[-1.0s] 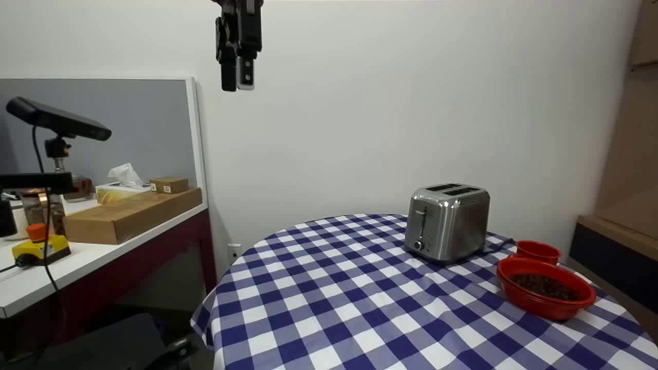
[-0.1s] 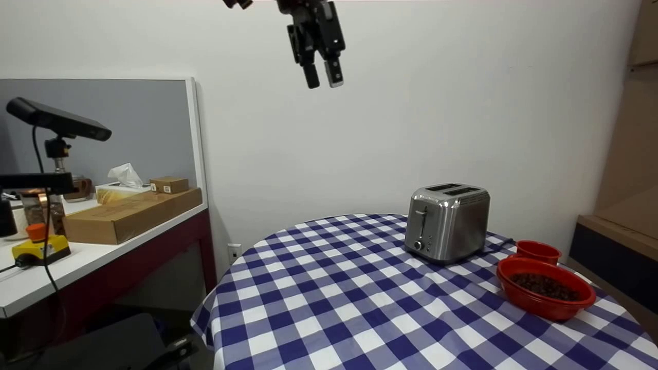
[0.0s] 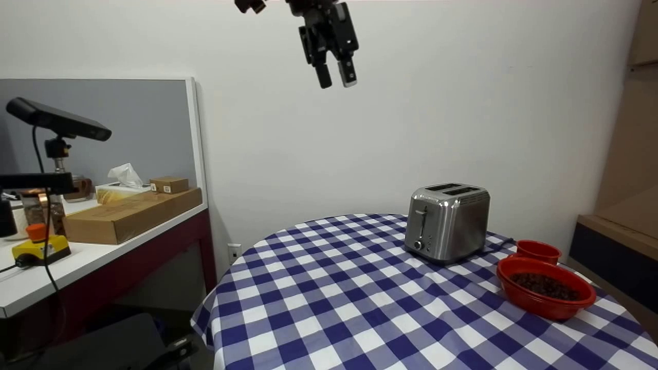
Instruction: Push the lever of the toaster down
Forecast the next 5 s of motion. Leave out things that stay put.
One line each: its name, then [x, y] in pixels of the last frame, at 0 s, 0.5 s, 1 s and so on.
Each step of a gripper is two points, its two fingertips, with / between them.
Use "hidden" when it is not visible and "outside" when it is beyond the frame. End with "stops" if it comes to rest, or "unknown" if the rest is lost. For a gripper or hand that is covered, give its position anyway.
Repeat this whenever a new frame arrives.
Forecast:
black toaster lever: [419, 213] [419, 213] [419, 213] [419, 213] [419, 213] [419, 213] [419, 214] [419, 220] [419, 232] stops
gripper: [352, 86]/[330, 88] [423, 104]/[396, 109] [435, 130]/[414, 133] [438, 152]/[433, 152] [437, 176]/[436, 176] [427, 191]/[427, 191] [426, 205]/[426, 205] [424, 218]/[424, 218] [424, 235]/[423, 235] [424, 235]/[423, 235] [417, 216]/[407, 213]

